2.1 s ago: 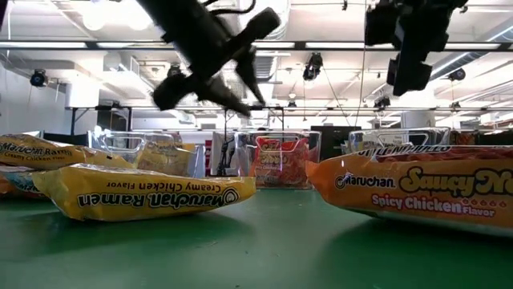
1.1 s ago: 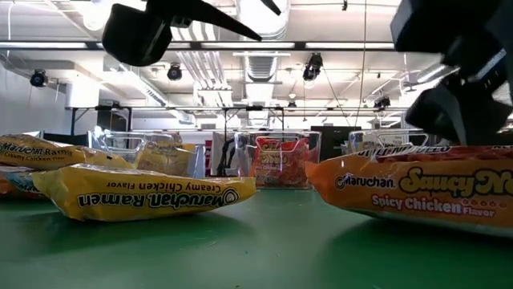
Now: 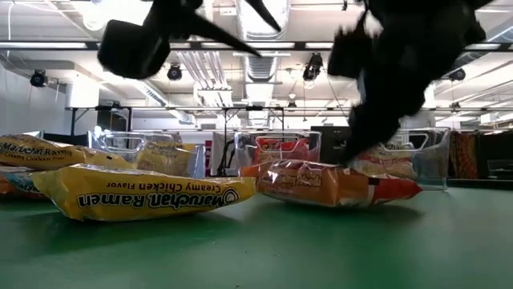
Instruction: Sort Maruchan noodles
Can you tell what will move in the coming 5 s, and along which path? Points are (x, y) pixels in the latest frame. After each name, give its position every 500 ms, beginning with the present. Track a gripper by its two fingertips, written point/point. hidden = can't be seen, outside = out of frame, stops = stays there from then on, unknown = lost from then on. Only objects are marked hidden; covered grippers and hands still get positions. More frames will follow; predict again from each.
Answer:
orange Saucy Noods packet: (330, 184) (330, 184) (326, 183) (320, 183) (314, 183) (311, 182) (321, 179) (331, 177) (346, 178) (358, 182) (361, 183)
yellow creamy chicken ramen packet: (140, 192) (140, 192) (125, 192) (112, 192) (101, 192) (94, 193) (101, 192) (109, 192) (115, 192) stops
robot's left gripper: (264, 54)/(278, 35) (322, 124)/(336, 106) (323, 154)/(337, 138) (301, 176)/(311, 166) (285, 202)/(292, 197) (264, 215)/(272, 211) (308, 154)/(314, 150) (293, 173)/(299, 170) (276, 192)/(282, 189) (321, 139)/(327, 136) (314, 160)/(319, 158)
robot's right gripper: (343, 173)/(340, 180) (350, 137)/(347, 147) (381, 178)/(380, 181) (380, 150)/(380, 157) (373, 126)/(376, 139) (352, 142)/(362, 166) (348, 151)/(359, 171) (352, 159)/(361, 174) (362, 166)/(372, 180) (399, 190)/(407, 196) (381, 186)/(390, 192)

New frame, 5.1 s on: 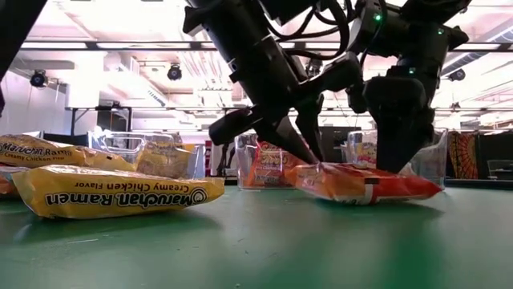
orange Saucy Noods packet: (362, 183) (353, 179) (342, 171) (332, 162) (330, 161) (331, 161) (334, 160) (340, 160) (345, 160) (360, 167) (361, 169)
robot's left gripper: (314, 161)/(319, 158) (306, 176)/(311, 174) (287, 192)/(293, 191) (281, 194)/(286, 193) (280, 196)/(285, 196) (280, 198)/(285, 197) (283, 197)/(288, 196) (293, 195)/(298, 193) (294, 193)/(299, 191) (287, 159)/(292, 158) (265, 143)/(270, 141)
robot's right gripper: (380, 187)/(389, 191) (386, 188)/(393, 191) (406, 196)/(410, 197) (348, 151)/(358, 172) (339, 146)/(350, 170) (328, 128)/(339, 156) (324, 141)/(337, 170) (324, 154)/(344, 180) (325, 160)/(341, 179) (334, 170)/(349, 187) (340, 176)/(351, 188)

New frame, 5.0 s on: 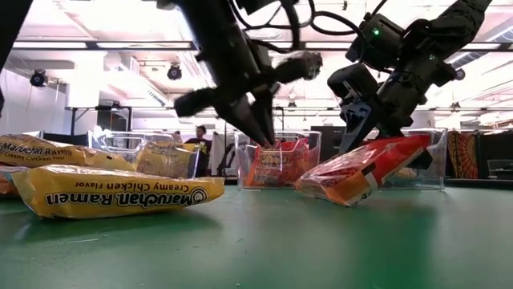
orange Saucy Noods packet: (361, 169) (359, 168) (357, 166) (340, 147) (312, 116) (285, 86) (290, 111) (295, 136) (295, 151) (292, 160) (292, 161)
clear plastic bin: (277, 161) (277, 161) (277, 161) (277, 161) (277, 161) (277, 161) (282, 161) (287, 161) (290, 161) stops
robot's left gripper: (265, 143)/(270, 141) (216, 97)/(220, 96) (210, 64)/(214, 62) (203, 59)/(207, 57) (193, 35)/(196, 33) (191, 34)/(194, 32) (189, 33)/(193, 31) (189, 33)/(193, 31) (189, 33)/(193, 31) (188, 34)/(191, 32) (182, 36)/(186, 34)
robot's right gripper: (340, 176)/(351, 188) (337, 172)/(346, 182) (331, 165)/(338, 175) (321, 153)/(326, 162) (295, 115)/(298, 125) (282, 85)/(284, 92) (287, 100)/(289, 103) (285, 123)/(286, 123) (282, 141)/(283, 141) (278, 130)/(282, 130) (277, 106)/(281, 113)

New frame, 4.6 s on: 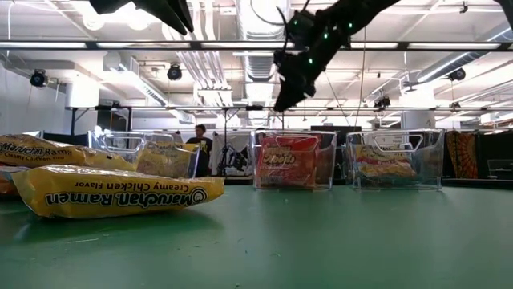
yellow creamy chicken ramen packet: (115, 192) (115, 192) (115, 192) (115, 192) (115, 192) (133, 192) (176, 191) (211, 190) (212, 190) (228, 190) (264, 190)
robot's left gripper: (188, 34)/(191, 32) (180, 37)/(184, 35) (144, 46)/(149, 43) (56, 109)/(65, 105) (90, 144)/(97, 142) (137, 178)/(145, 177) (252, 137)/(258, 133) (156, 124)/(157, 122) (106, 113)/(106, 112) (90, 106)/(90, 106) (95, 103)/(96, 104)
robot's right gripper: (275, 120)/(280, 120) (279, 106)/(283, 113) (280, 67)/(281, 80) (323, 42)/(319, 58) (357, 8)/(352, 29) (341, 13)/(340, 32) (326, 26)/(330, 42) (273, 115)/(293, 128) (236, 173)/(258, 185) (263, 199)/(273, 198) (260, 137)/(271, 144)

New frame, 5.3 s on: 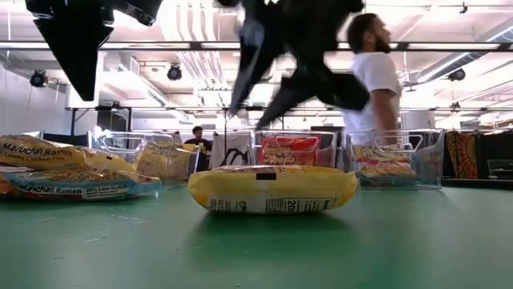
yellow creamy chicken ramen packet: (272, 189) (272, 190) (277, 188) (282, 186) stops
robot's left gripper: (87, 100)/(88, 100) (69, 107)/(69, 107) (69, 114)/(69, 114) (103, 123)/(104, 121) (176, 133)/(178, 128) (217, 102)/(218, 94) (229, 102)/(231, 95) (250, 113)/(252, 107) (245, 127)/(247, 122) (235, 135)/(237, 130) (235, 136)/(237, 131)
robot's right gripper: (237, 142)/(257, 154) (252, 190)/(274, 199) (280, 207)/(282, 201) (274, 148)/(277, 148) (297, 151)/(314, 158) (313, 161)/(329, 171) (312, 127)/(325, 144) (315, 147)/(328, 162) (308, 155)/(320, 170) (297, 133)/(309, 151) (313, 157)/(327, 174)

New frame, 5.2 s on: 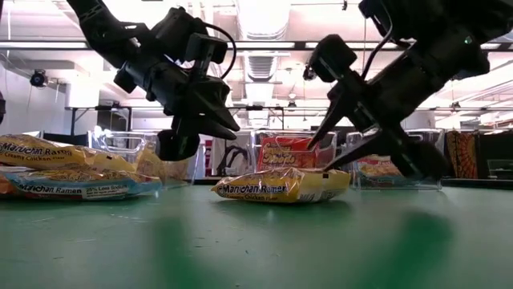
yellow creamy chicken ramen packet: (283, 185) (284, 185) (285, 183) (286, 183) (290, 185) (293, 184) (297, 184) (297, 180) (296, 174) (292, 163) (281, 142)
robot's left gripper: (233, 137)/(235, 132) (231, 140)/(233, 135) (229, 143)/(234, 129) (222, 165)/(234, 146) (238, 172)/(251, 152) (253, 187)/(268, 166) (268, 187)/(283, 164) (274, 184)/(288, 160) (281, 173)/(289, 158) (277, 164)/(285, 149) (249, 122)/(256, 111)
robot's right gripper: (306, 170)/(321, 188) (317, 195)/(333, 211) (328, 220)/(345, 234) (339, 243)/(357, 256) (353, 256)/(371, 268) (366, 264)/(384, 276) (368, 265)/(384, 276) (351, 255)/(365, 263) (342, 232)/(354, 242) (357, 169)/(366, 180) (371, 188)/(380, 196)

